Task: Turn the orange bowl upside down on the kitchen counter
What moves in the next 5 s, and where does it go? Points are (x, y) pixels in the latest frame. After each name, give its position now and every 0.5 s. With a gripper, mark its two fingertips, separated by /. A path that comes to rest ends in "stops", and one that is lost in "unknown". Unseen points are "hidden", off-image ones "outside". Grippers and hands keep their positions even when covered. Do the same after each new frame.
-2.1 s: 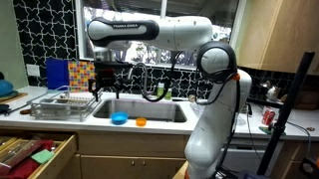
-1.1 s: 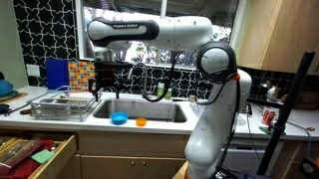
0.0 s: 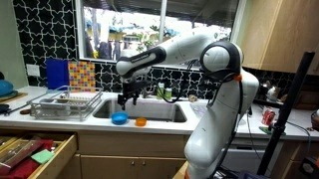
gripper: (135, 105)/(125, 110) (144, 107)/(137, 112) (144, 104)/(138, 111) (144, 110)/(142, 119) (145, 112)/(144, 120) (145, 114)/(144, 122) (145, 114)/(144, 122) (145, 115)/(144, 122) (144, 116)/(143, 123) stops

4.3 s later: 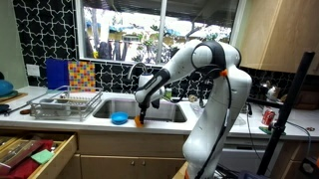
small orange bowl: (139, 121) (139, 123) (139, 124) (140, 123) (141, 121) (143, 117) (145, 113) (145, 112) (142, 114) stops
gripper: (144, 116)/(142, 123) (143, 115)/(141, 123) (143, 115)/(140, 122) (142, 117)/(141, 123) (141, 118)/(141, 119) (144, 111)/(144, 112) (145, 107)/(145, 107) (145, 106)/(145, 107) (140, 108)/(140, 109) (138, 110)/(139, 110) (140, 111)/(140, 112)

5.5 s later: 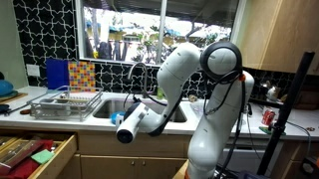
gripper: (137, 111)/(137, 112) (134, 114)/(134, 114) (133, 116)/(133, 116) (133, 116)/(133, 117) (131, 119)/(135, 122) (130, 120)/(134, 123) (132, 117)/(133, 118) (134, 117)/(134, 117) (135, 117)/(135, 117) (138, 119)/(138, 119) (138, 119)/(138, 120)

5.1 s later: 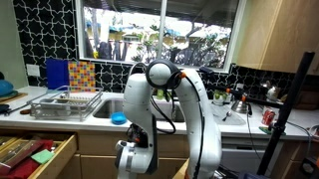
gripper: (138, 120)/(138, 120) (138, 120)/(138, 120) (140, 119)/(140, 119) (139, 122)/(140, 124) (137, 119)/(139, 124) (133, 115)/(136, 125) (133, 111)/(138, 121) (134, 108)/(140, 118) (135, 112)/(143, 122) (134, 116)/(143, 125) (136, 113)/(144, 123)

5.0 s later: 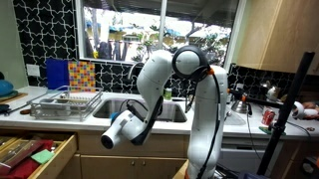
gripper: (136, 113)/(144, 123) (137, 112)/(145, 122) (139, 115)/(146, 125) (141, 116)/(147, 126) (143, 114)/(147, 124) (145, 114)/(148, 125) (145, 115)/(148, 125) (146, 116)/(147, 125) (146, 120)/(146, 128) stops

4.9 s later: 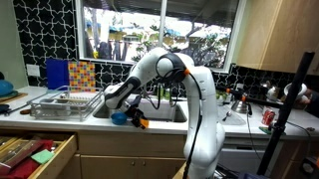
gripper: (146, 120)/(145, 128) (146, 118)/(143, 126) (144, 120)/(140, 128) (142, 120)/(137, 127) (141, 120)/(137, 128) (140, 120)/(136, 127) (141, 119)/(136, 126) (143, 116)/(139, 123) (142, 115)/(136, 122) (145, 112)/(138, 119) (145, 113)/(136, 119)

